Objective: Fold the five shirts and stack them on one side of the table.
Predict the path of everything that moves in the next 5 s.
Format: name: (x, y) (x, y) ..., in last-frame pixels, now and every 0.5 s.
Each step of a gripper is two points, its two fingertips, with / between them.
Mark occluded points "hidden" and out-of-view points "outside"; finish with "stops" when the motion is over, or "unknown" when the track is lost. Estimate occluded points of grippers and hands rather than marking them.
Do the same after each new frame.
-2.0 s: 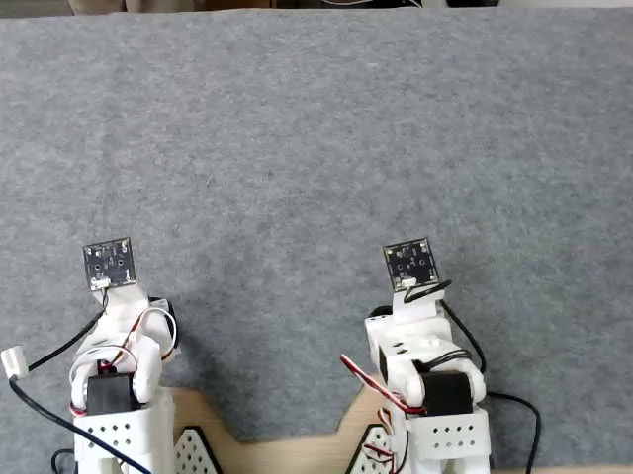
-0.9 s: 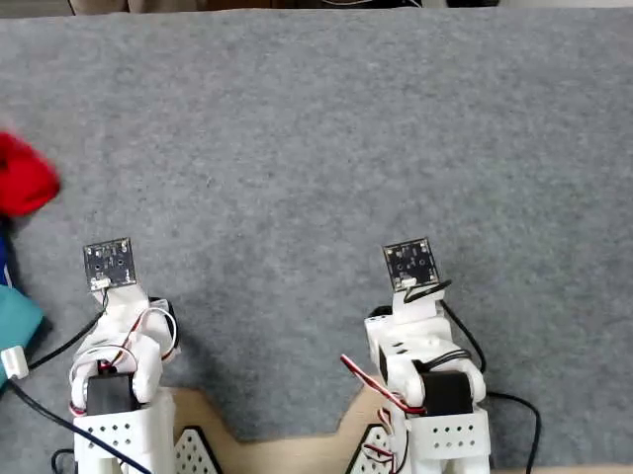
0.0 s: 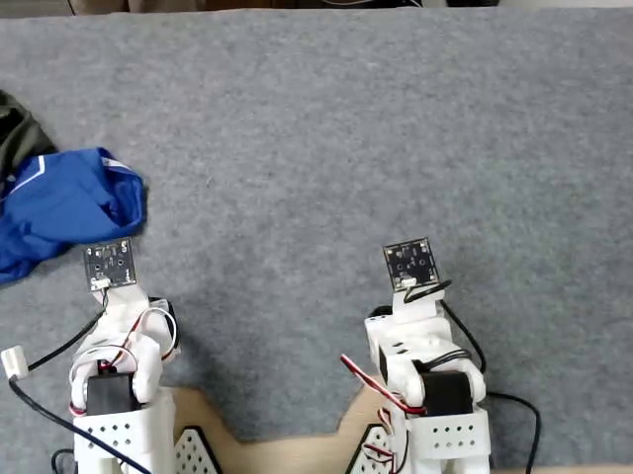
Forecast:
blue shirt with white print: (61, 205) (47, 188) stops
olive green shirt: (18, 136) (36, 91) stops
right gripper: (390, 328)/(400, 326) (390, 328)/(400, 326) (390, 328)/(400, 326) (390, 328)/(400, 326) (390, 328)/(400, 326) (388, 328)/(398, 325) (384, 327)/(394, 325) (380, 326)/(390, 324) (377, 312)/(387, 309) (376, 278)/(386, 275) (374, 245)/(384, 241)

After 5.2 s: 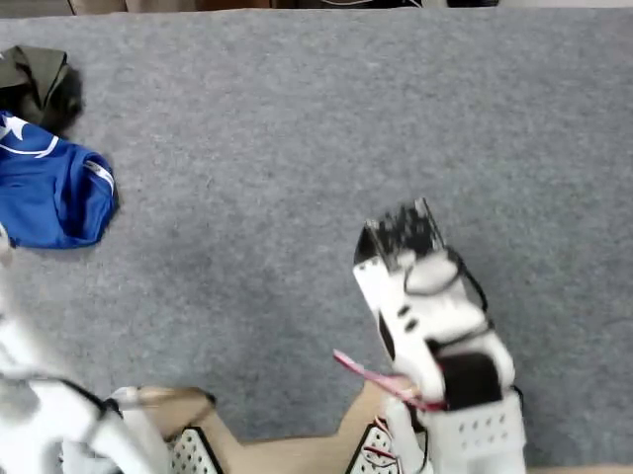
right gripper: (374, 231)/(384, 227) (301, 198)/(310, 192) (198, 215)/(206, 209) (178, 205)/(186, 199) (158, 196)/(166, 190) (124, 193)/(132, 187) (105, 197)/(113, 191) (103, 203)/(111, 198) (97, 229)/(105, 224) (102, 225)/(110, 219) (112, 200)/(120, 194)

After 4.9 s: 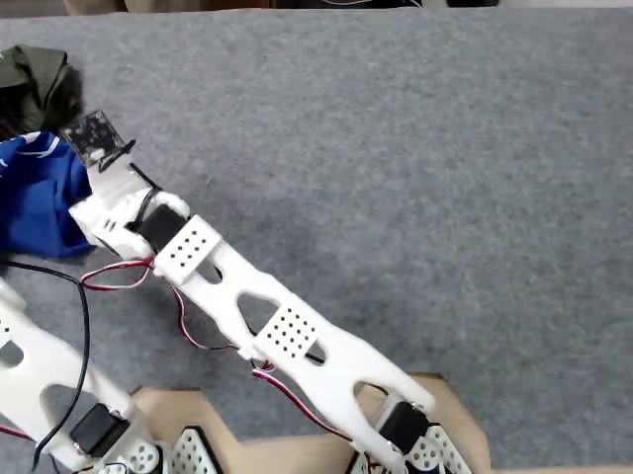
left gripper: outside outside outside outside outside (14, 198)/(5, 201) (20, 184)/(8, 188) (23, 180)/(11, 184) (29, 181)/(17, 185) (36, 173)/(24, 177) (43, 165)/(31, 169)
right gripper: (115, 199)/(123, 194) (103, 203)/(111, 197) (113, 207)/(121, 201) (123, 201)/(131, 195) (190, 190)/(198, 186) (210, 197)/(219, 194) (218, 197)/(227, 194) (228, 195)/(237, 193) (239, 190)/(248, 189) (279, 175)/(288, 175) (318, 159)/(328, 161)

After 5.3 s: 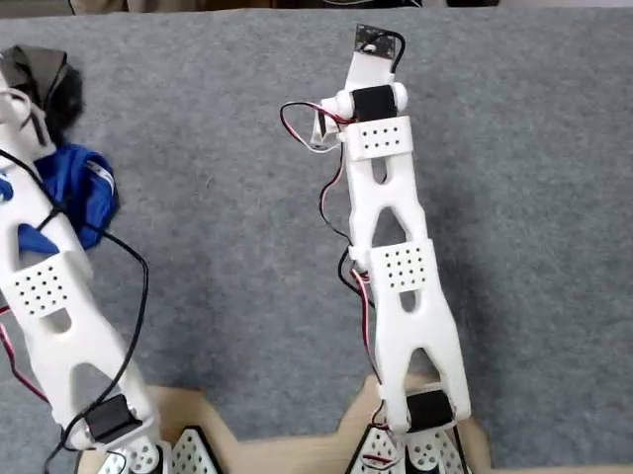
blue shirt with white print: (49, 195) (50, 195) (51, 195) (107, 181) (205, 181) (313, 186) (321, 187) (284, 188) (279, 191) (287, 192) (352, 178)
left gripper: (47, 160)/(36, 164) (50, 168)/(40, 172) (53, 176)/(44, 180) (126, 135)/(116, 137) (210, 127)/(200, 128) (297, 128)/(288, 128) (276, 149)/(266, 149) (200, 196)/(190, 196) (206, 216)/(145, 220) (206, 218)/(124, 220) (206, 216)/(121, 219)
right gripper: (342, 150)/(352, 152) (342, 150)/(352, 152) (342, 150)/(352, 152) (365, 147)/(375, 149) (420, 157)/(429, 158) (482, 170)/(491, 171) (472, 171)/(482, 170) (407, 151)/(417, 148) (333, 174)/(343, 169) (363, 182)/(371, 177) (457, 183)/(466, 180)

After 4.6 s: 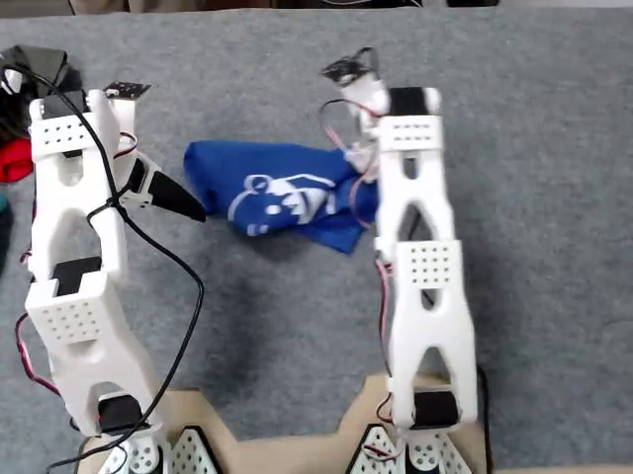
blue shirt with white print: (289, 192) (368, 175) (396, 171) (399, 173) (398, 176) (391, 182) (376, 201) (364, 221) (321, 199) (361, 199) (370, 203)
left gripper: (205, 218)/(121, 219) (206, 216)/(121, 219) (210, 231)/(123, 233) (209, 231)/(122, 233) (208, 223)/(119, 225) (208, 223)/(119, 225) (208, 223)/(119, 225) (207, 218)/(118, 221) (207, 218)/(118, 221) (222, 212)/(133, 215) (264, 161)/(173, 173)
right gripper: (374, 182)/(382, 178) (478, 183)/(486, 181) (507, 177)/(516, 175) (437, 165)/(448, 162) (358, 206)/(370, 200) (336, 210)/(345, 204) (330, 252)/(338, 246) (342, 292)/(350, 286) (352, 194)/(360, 186) (380, 203)/(388, 198) (373, 240)/(379, 230)

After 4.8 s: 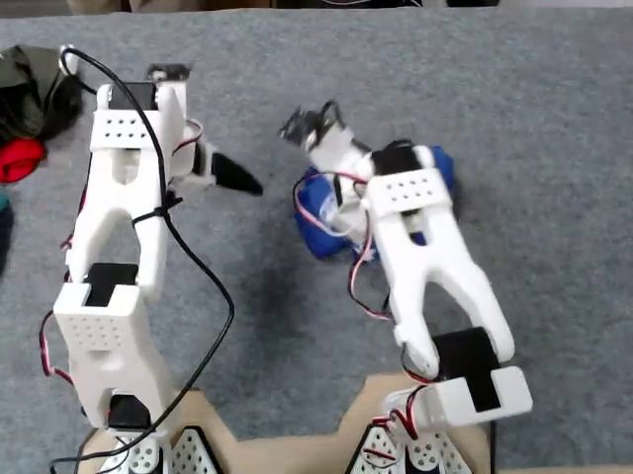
blue shirt with white print: (371, 200) (368, 207) (365, 209) (357, 209) (339, 207) (320, 205) (300, 195) (258, 170) (214, 151) (204, 159) (198, 181)
left gripper: (262, 193)/(170, 198) (267, 114)/(178, 136) (340, 154)/(270, 166) (346, 179)/(306, 183) (273, 176)/(263, 176) (239, 159)/(229, 159) (217, 130)/(207, 131) (201, 85)/(191, 87) (190, 51)/(180, 54) (176, 56)/(166, 59) (171, 94)/(161, 96)
right gripper: (372, 233)/(380, 227) (374, 251)/(378, 235) (441, 245)/(451, 233) (467, 228)/(483, 218) (424, 202)/(445, 194) (401, 194)/(419, 189) (440, 182)/(451, 179) (469, 160)/(480, 158) (416, 157)/(428, 154) (311, 178)/(322, 174) (275, 199)/(285, 195)

